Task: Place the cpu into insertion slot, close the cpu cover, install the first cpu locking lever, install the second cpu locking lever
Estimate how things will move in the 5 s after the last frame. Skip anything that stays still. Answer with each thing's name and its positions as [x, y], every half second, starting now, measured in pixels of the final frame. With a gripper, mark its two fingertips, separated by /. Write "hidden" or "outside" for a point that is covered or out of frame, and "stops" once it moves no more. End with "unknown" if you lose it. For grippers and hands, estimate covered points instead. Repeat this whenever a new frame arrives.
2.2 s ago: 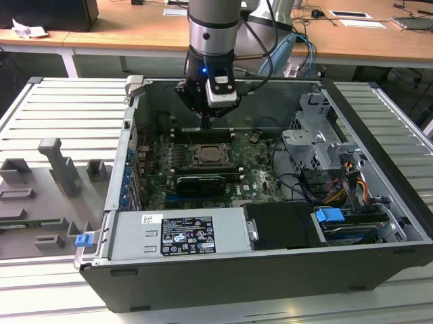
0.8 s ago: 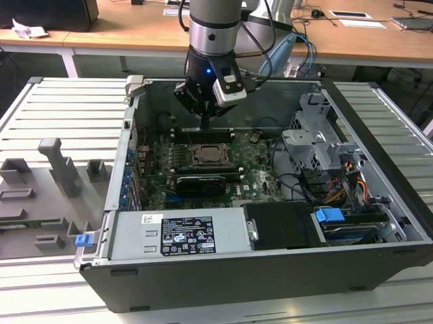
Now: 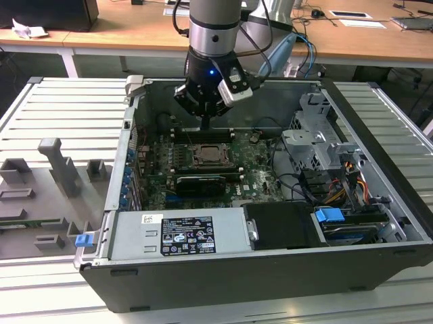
gripper: [205, 131]/[205, 131] [210, 131]/[210, 131] [212, 132]/[212, 132] [212, 133]/[211, 133] [207, 134]/[207, 134] [201, 134]/[200, 134] [200, 134]/[199, 134] [198, 135]/[197, 135] [196, 135]/[195, 135] [190, 135]/[190, 135] [182, 136]/[181, 136]

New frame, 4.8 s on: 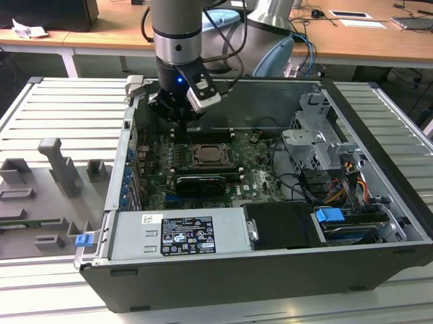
first metal CPU locking lever: [187, 135] [187, 135] [188, 135] [188, 135] [189, 135] [191, 134] [193, 134] [195, 134] [197, 135] [200, 136] [203, 137]
gripper: [185, 136]/[184, 136] [178, 136]/[178, 136] [176, 133]/[176, 133] [178, 132]/[178, 132] [181, 132]/[180, 132] [184, 132]/[184, 132] [187, 132]/[187, 132] [190, 132]/[189, 132] [193, 132]/[193, 132] [196, 132]/[196, 132] [198, 132]/[198, 132]

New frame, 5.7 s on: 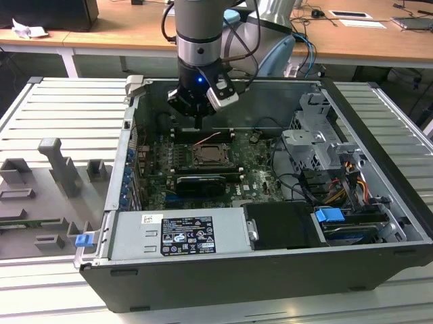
gripper: [198, 129]/[198, 129] [198, 131]/[198, 131] [200, 133]/[199, 133] [200, 133]/[200, 133] [201, 134]/[200, 134] [202, 134]/[202, 135] [207, 136]/[206, 136] [209, 137]/[208, 138] stops

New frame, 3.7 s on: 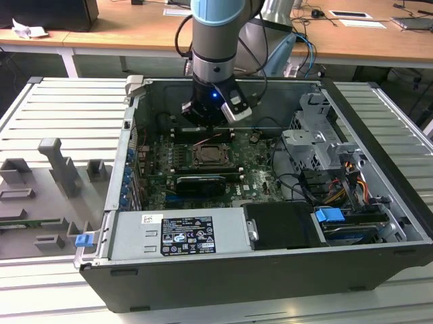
gripper: [209, 138]/[209, 138] [209, 138]/[209, 138] [210, 139]/[209, 139] [210, 139]/[210, 139] [211, 139]/[211, 139] [213, 140]/[213, 140] [215, 141]/[214, 141] [216, 142]/[216, 142] [216, 144]/[216, 144] [216, 145]/[216, 145] [216, 140]/[216, 140]

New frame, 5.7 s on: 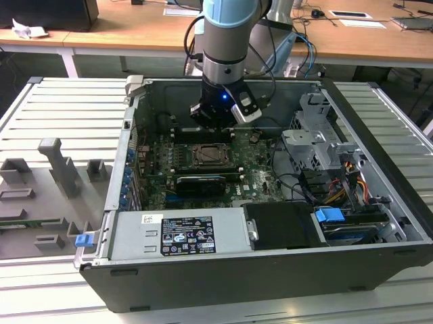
gripper: [217, 140]/[216, 140] [217, 141]/[217, 141] [217, 142]/[217, 142] [218, 145]/[217, 145] [218, 145]/[218, 145] [218, 145]/[218, 145] [219, 147]/[218, 147] [219, 148]/[219, 148] [219, 149]/[219, 149] stops

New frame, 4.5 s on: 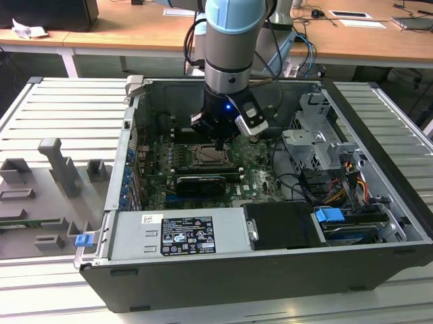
gripper: [219, 150]/[219, 150] [219, 152]/[219, 152] [220, 152]/[220, 152] [220, 155]/[220, 155] [221, 158]/[220, 158] [218, 159]/[218, 159] [213, 161]/[213, 161] [206, 163]/[206, 164] [202, 163]/[202, 163] [199, 165]/[199, 165] [199, 167]/[199, 167]

